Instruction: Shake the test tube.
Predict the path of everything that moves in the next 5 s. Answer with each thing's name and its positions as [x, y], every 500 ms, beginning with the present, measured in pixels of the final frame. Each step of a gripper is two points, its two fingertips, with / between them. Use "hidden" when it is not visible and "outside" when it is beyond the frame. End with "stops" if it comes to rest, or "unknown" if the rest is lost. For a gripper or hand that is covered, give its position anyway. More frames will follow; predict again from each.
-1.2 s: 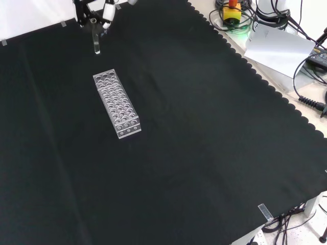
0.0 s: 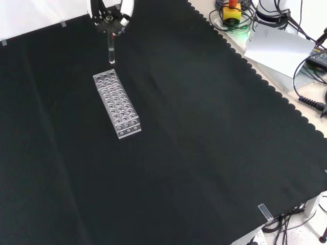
clear glass test tube: [111, 40] [114, 45] [106, 30] [98, 8] [96, 8] [99, 25] [104, 38] [102, 32] [97, 12] [97, 6] [98, 20]
robot gripper: [106, 26]/[114, 24] [109, 31]/[118, 29] [102, 18]/[109, 16] [94, 0]/[101, 0] outside [94, 11]/[102, 10] [99, 23]/[107, 22] [97, 18]/[104, 16] [92, 3]/[100, 3] outside [92, 10]/[100, 9]

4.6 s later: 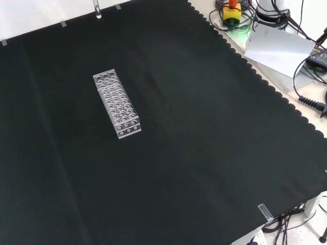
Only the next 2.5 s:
clear glass test tube: [97, 6] [99, 23] [104, 38] [101, 31] [97, 12] [95, 7]
robot gripper: outside [92, 10]/[100, 9] [98, 23]/[106, 21] [95, 17]/[103, 15] [90, 1]/[98, 0] outside

